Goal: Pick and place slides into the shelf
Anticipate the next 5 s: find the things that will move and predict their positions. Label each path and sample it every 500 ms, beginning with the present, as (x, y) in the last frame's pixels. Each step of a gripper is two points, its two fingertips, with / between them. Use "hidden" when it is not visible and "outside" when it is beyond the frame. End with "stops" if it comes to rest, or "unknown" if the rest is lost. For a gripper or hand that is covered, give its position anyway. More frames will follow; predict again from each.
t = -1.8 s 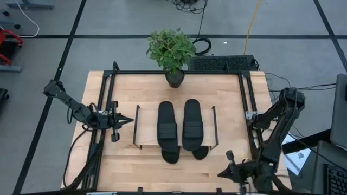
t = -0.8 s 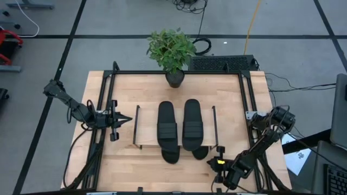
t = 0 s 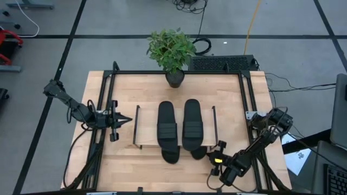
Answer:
black slide sandal: (167, 127) (166, 127) (165, 127) (164, 129) (163, 131) (162, 131) (161, 131) (160, 129) stops
black slide sandal: (192, 125) (192, 127) (190, 127) (189, 130) (189, 133) (188, 133) (187, 133) (186, 130) stops
robot's left gripper: (132, 120)/(132, 120) (133, 121)/(133, 121) (133, 121)/(133, 121) (132, 122)/(132, 122) (128, 122)/(128, 122) (127, 117)/(127, 117) (127, 115)/(127, 115) (127, 116)/(127, 116) (128, 119)/(128, 119) (129, 115)/(129, 116) (145, 113)/(145, 113)
robot's right gripper: (206, 154)/(206, 154) (200, 158)/(200, 158) (199, 157)/(199, 157) (198, 161)/(198, 161) (210, 174)/(210, 174) (211, 168)/(211, 168) (202, 170)/(202, 170) (203, 159)/(203, 159) (206, 161)/(206, 161) (221, 137)/(221, 137) (214, 123)/(214, 123)

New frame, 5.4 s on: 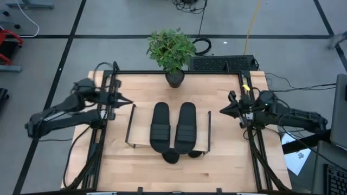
robot's left gripper: (134, 102)/(134, 102) (124, 103)/(124, 103) (132, 109)/(132, 109) (134, 112)/(134, 112) stops
robot's right gripper: (220, 111)/(220, 111) (223, 115)/(223, 115) (220, 113)/(220, 113) (218, 115)/(218, 115) (222, 118)/(222, 118) (222, 112)/(222, 112) stops

